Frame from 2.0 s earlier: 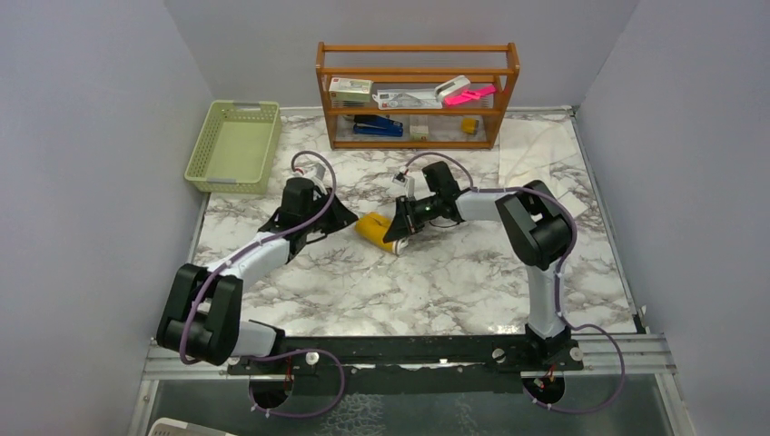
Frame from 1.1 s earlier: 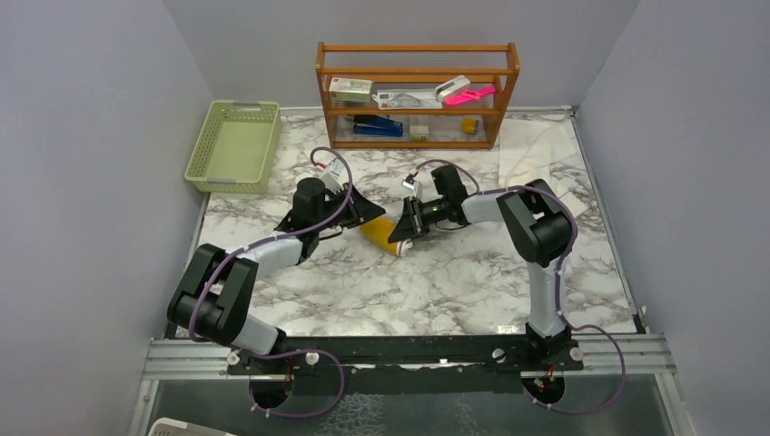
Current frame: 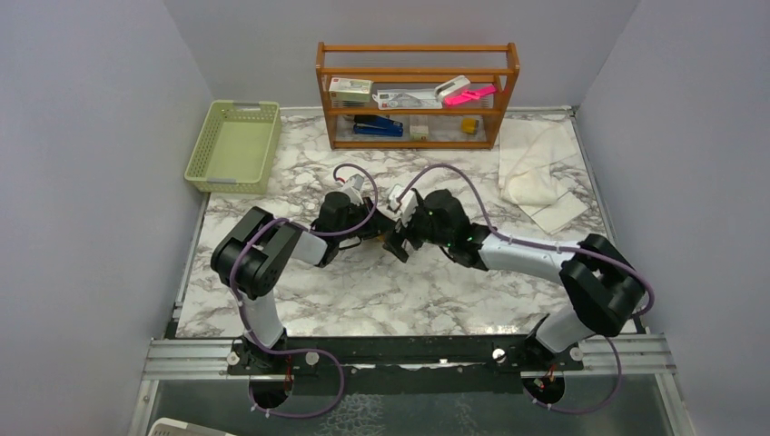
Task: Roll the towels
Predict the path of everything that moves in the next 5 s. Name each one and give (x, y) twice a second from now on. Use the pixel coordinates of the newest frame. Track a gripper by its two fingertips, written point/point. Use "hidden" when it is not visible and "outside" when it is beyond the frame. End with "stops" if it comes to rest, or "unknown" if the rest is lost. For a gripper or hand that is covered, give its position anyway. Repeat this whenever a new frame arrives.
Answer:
rolled yellow towel: (389, 235) hidden (379, 226) (384, 226) (389, 226) (391, 226) (389, 223) (375, 207) (304, 143) (254, 116) (251, 113)
robot's left gripper: (393, 224)/(395, 223) (394, 222)/(396, 222) (376, 202)/(383, 199) (357, 225)/(372, 214) (372, 225)/(389, 204) (386, 229)/(398, 207) (388, 219)/(391, 213) (373, 203)/(376, 196) (287, 135)/(290, 128) (243, 112)/(246, 105) (238, 112)/(241, 105)
robot's right gripper: (384, 243)/(402, 213) (390, 245)/(402, 221) (387, 235)/(392, 227) (397, 225)/(403, 220) (394, 230)/(400, 225) (395, 231)/(400, 227) (393, 232)/(398, 227) (402, 210)/(419, 192) (415, 208)/(433, 189) (412, 217)/(426, 197) (412, 223)/(424, 203)

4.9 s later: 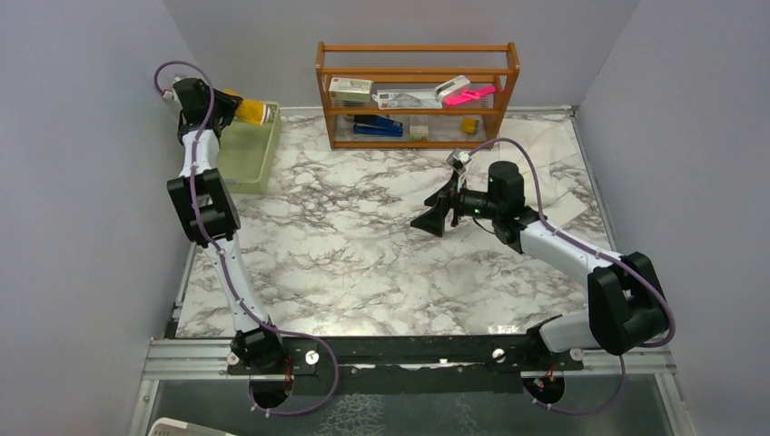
rolled yellow towel: (247, 110) (269, 125) (286, 129) (285, 124) (283, 121) (280, 123) (278, 124) (280, 122) (283, 122) stops
green plastic basket: (235, 147) (244, 143) (263, 137) (263, 137) (263, 137) (263, 137) (263, 137) (263, 137) (265, 138) (269, 140) (272, 143)
robot's left gripper: (235, 107)/(237, 100) (260, 124)/(263, 118) (279, 133)/(282, 127) (271, 119)/(284, 101) (267, 128)/(285, 109) (247, 135)/(270, 116) (247, 141)/(276, 133) (270, 145)/(297, 147) (283, 162)/(300, 164) (298, 163)/(309, 163) (302, 166)/(313, 165)
robot's right gripper: (411, 222)/(424, 203) (412, 226)/(423, 206) (412, 227)/(423, 208) (412, 231)/(422, 211) (412, 232)/(421, 212) (411, 234)/(419, 214) (408, 236)/(415, 215) (407, 240)/(412, 216) stops

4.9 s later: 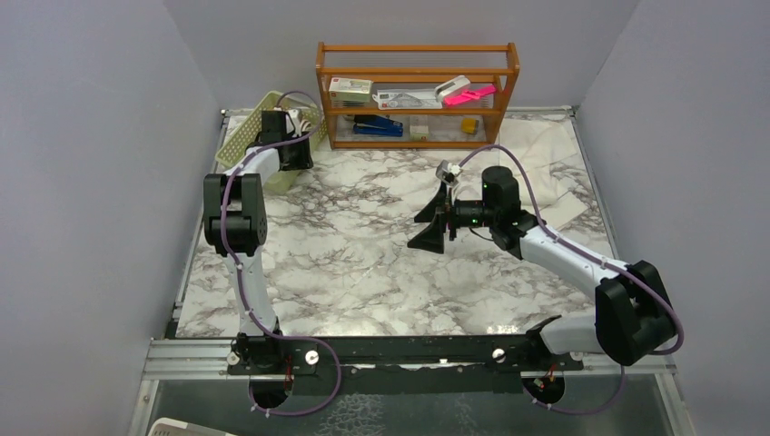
rolled yellow towel: (289, 122) (281, 129) (274, 135) (274, 134) (274, 133) (274, 133) (274, 134) hidden hidden hidden (277, 135)
robot's left gripper: (301, 166)/(313, 165) (305, 168)/(316, 165) (308, 169)/(320, 165) (304, 163)/(325, 159) (304, 166)/(313, 165) (311, 168)/(312, 168) (309, 170)/(320, 169) (303, 147)/(320, 145) (296, 133)/(322, 129) (299, 131)/(327, 126) (330, 159)/(355, 154)
robot's right gripper: (408, 243)/(413, 220) (407, 244)/(413, 221) (407, 245)/(414, 223) (407, 244)/(413, 223) (407, 245)/(413, 224) (407, 245)/(414, 224) (418, 228)/(437, 211) (425, 183)/(455, 180) (433, 184)/(466, 181) (445, 177)/(480, 180) (477, 162)/(510, 174)

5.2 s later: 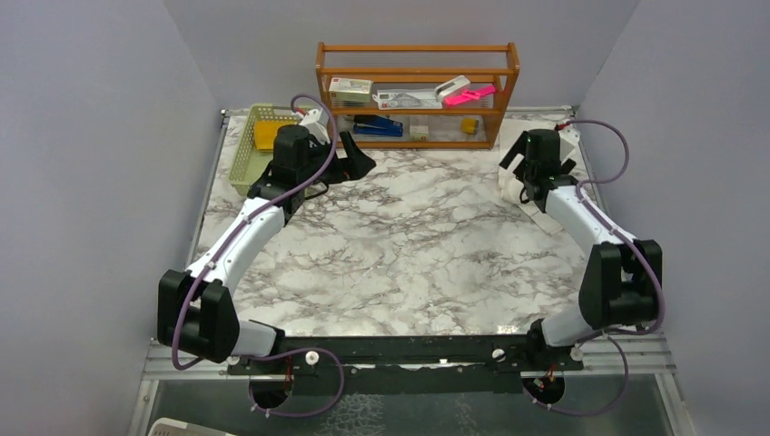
white towel: (540, 172) (540, 172) (524, 182) (477, 195) (363, 213) (459, 189) (497, 189) (498, 193) (452, 203) (374, 221) (377, 223)
robot's left gripper: (348, 166)/(373, 162) (358, 173)/(384, 171) (357, 178)/(383, 177) (343, 175)/(371, 174) (304, 166)/(331, 162) (304, 173)/(331, 169) (338, 197)/(364, 197) (339, 196)/(365, 196) (333, 199)/(361, 199) (321, 197)/(348, 196) (326, 219)/(351, 216)
robot's right gripper: (511, 159)/(541, 179) (512, 171)/(539, 188) (518, 183)/(520, 184) (493, 170)/(494, 170) (362, 201)/(364, 200) (471, 189)/(505, 199) (466, 197)/(499, 207) (456, 193)/(483, 197) (438, 201)/(439, 201) (404, 200)/(434, 192) (412, 191)/(434, 185)

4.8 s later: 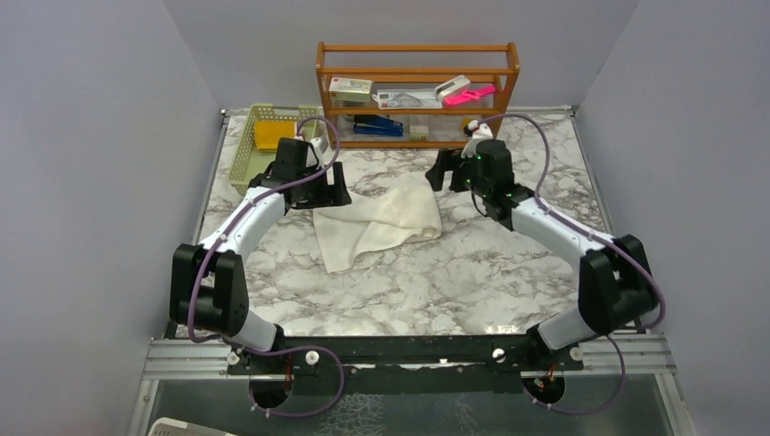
white towel: (377, 223) (377, 223) (389, 218) (392, 216) (384, 221) (383, 223) (388, 221) (383, 224) (381, 225) (391, 234) (393, 236)
robot's left gripper: (324, 203)/(350, 201) (328, 235)/(353, 231) (344, 243)/(368, 237) (363, 243)/(387, 240) (340, 256)/(367, 253) (331, 265)/(359, 262) (327, 261)/(356, 257) (324, 240)/(352, 237) (317, 238)/(345, 235) (309, 236)/(338, 233) (306, 230)/(335, 229)
robot's right gripper: (426, 175)/(454, 171) (410, 198)/(425, 194) (423, 198)/(424, 198) (386, 165)/(389, 164) (422, 176)/(446, 170) (428, 188)/(432, 187) (483, 197)/(484, 197) (447, 171)/(469, 174) (440, 205)/(442, 205) (471, 195)/(482, 197) (452, 214)/(486, 217)

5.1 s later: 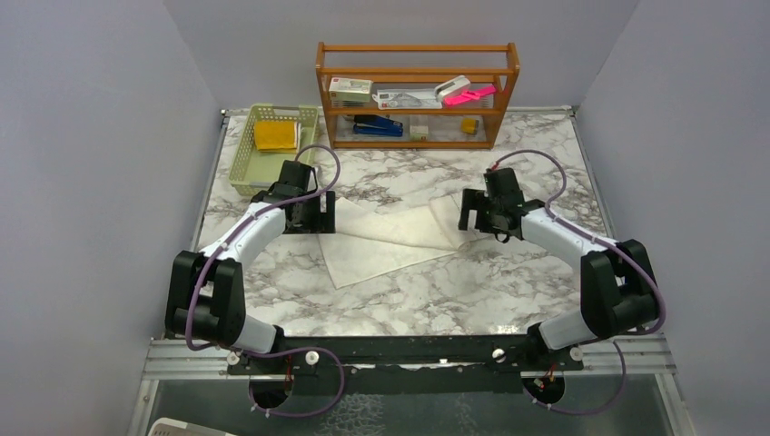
white towel: (393, 236) (396, 236) (397, 236) (408, 233) (430, 225) (427, 226) (434, 229) (441, 233) stops
robot's left gripper: (306, 231)/(335, 231) (305, 231)/(334, 231) (305, 231)/(334, 231) (305, 232)/(334, 232) (310, 222)/(337, 221) (311, 218)/(338, 216) (322, 202)/(344, 202) (356, 204)/(375, 207) (363, 183)/(377, 185) (378, 195)/(385, 195) (371, 202)/(371, 202)
robot's right gripper: (461, 224)/(494, 227) (478, 229)/(498, 234) (485, 230)/(490, 231) (509, 220)/(511, 220) (466, 141)/(488, 151) (465, 205)/(487, 214) (492, 218)/(509, 234) (492, 233)/(510, 249) (507, 190)/(526, 204) (488, 178)/(503, 190) (490, 176)/(491, 176)

